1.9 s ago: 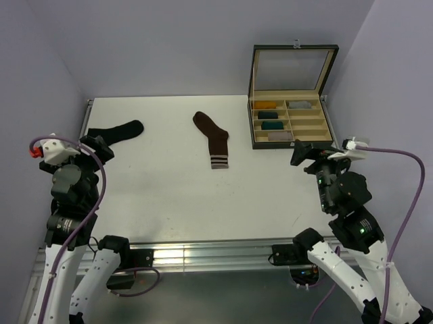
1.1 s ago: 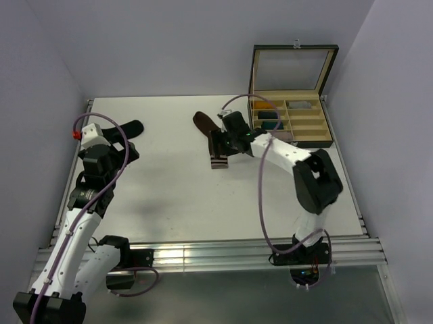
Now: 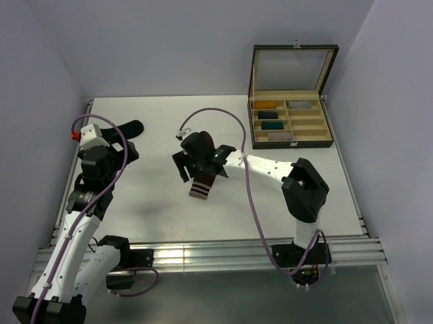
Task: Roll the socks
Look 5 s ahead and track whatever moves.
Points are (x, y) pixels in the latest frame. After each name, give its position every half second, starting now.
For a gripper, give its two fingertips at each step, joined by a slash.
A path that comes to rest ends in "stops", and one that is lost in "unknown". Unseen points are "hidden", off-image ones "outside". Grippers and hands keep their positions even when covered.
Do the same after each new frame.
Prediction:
robot's right gripper: (183, 176)/(197, 168) (204, 165)/(212, 161) (212, 172)/(222, 169) (199, 182)/(207, 177) (198, 187)/(205, 182) (190, 188)/(198, 181) (191, 196)/(196, 188) (190, 197)/(195, 189) (189, 196)/(192, 191) (188, 191)/(188, 191) (188, 189)/(188, 189)

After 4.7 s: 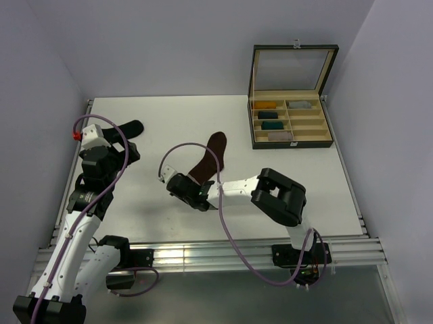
robot's left gripper: (111, 155)/(133, 144) (125, 161)/(144, 150) (154, 179)/(170, 167) (173, 189)/(186, 178) (182, 186)/(189, 180) (184, 185)/(184, 185) (183, 186)/(183, 186) (183, 185)/(183, 185) (183, 184)/(183, 184) (182, 183)/(182, 183) (180, 181)/(180, 181)
robot's right gripper: (188, 191)/(188, 191) (190, 188)/(190, 188) (194, 190)/(194, 190) (194, 190)/(194, 190) (194, 190)/(194, 190) (194, 189)/(195, 189) (193, 191)/(200, 187) (193, 194)/(199, 187) (185, 195)/(191, 187) (187, 195)/(192, 190) (188, 190)/(188, 190)

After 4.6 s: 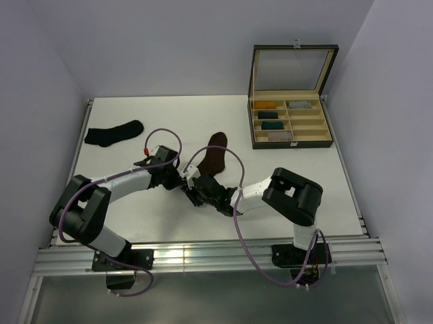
robot's left gripper: (182, 183)/(182, 183) (179, 181)/(179, 181) (175, 179)/(181, 173) (170, 185)/(174, 180) (173, 190)/(174, 190) (181, 186)/(181, 186) (181, 189)/(181, 188) (182, 186)/(182, 185) (184, 184)/(184, 183) (185, 181)/(186, 180) (186, 180)/(187, 180)

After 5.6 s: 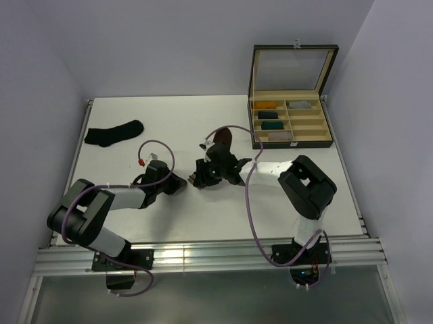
robot's left gripper: (185, 182)/(185, 181) (176, 186)/(179, 182) (170, 186)/(174, 182) (168, 188)/(175, 181) (169, 191)/(178, 182) (176, 184)/(182, 177) (177, 183)/(182, 178) (180, 179)/(182, 177) (182, 178)/(183, 177) stops
robot's right gripper: (195, 184)/(200, 183) (192, 190)/(197, 185) (193, 188)/(198, 184) (190, 189)/(190, 189) (189, 186)/(189, 186) (188, 188)/(188, 188) (188, 188)/(188, 188) (188, 188)/(188, 188) (188, 188)/(188, 188) (188, 185)/(191, 186) (191, 181)/(195, 180)

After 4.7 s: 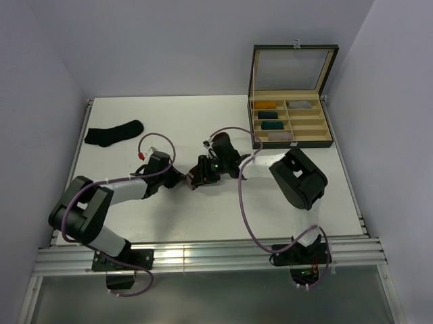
robot's left gripper: (183, 177)/(184, 176) (183, 176)/(184, 175) (183, 176)/(184, 175) (183, 176)/(184, 175) (183, 177)/(183, 176) (183, 177)/(184, 176) (183, 177)/(183, 176) (180, 176)/(181, 175) (171, 181)/(179, 172) (172, 190)/(178, 183) (177, 188)/(183, 182)
robot's right gripper: (191, 183)/(196, 183) (187, 186)/(189, 185) (193, 185)/(194, 185) (193, 185)/(196, 183) (189, 188)/(193, 185) (189, 189)/(192, 185) (189, 188)/(193, 184) (189, 183)/(189, 183) (192, 187)/(192, 187) (190, 190)/(190, 190) (190, 191)/(190, 191)

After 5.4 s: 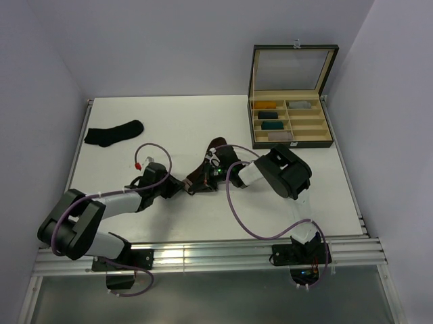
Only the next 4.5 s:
robot's left gripper: (181, 187)/(183, 184) (184, 184)/(184, 184) (182, 186)/(182, 185) (183, 185)/(183, 185) (183, 185)/(183, 185) (182, 184)/(182, 184) (175, 188)/(185, 178) (180, 188)/(188, 180) (185, 190)/(192, 184) (191, 187)/(193, 186)
robot's right gripper: (189, 190)/(189, 190) (188, 189)/(194, 190) (194, 194)/(199, 190) (184, 195)/(190, 188) (185, 197)/(189, 191) (186, 192)/(186, 192) (193, 188)/(193, 188) (197, 191)/(197, 191) stops

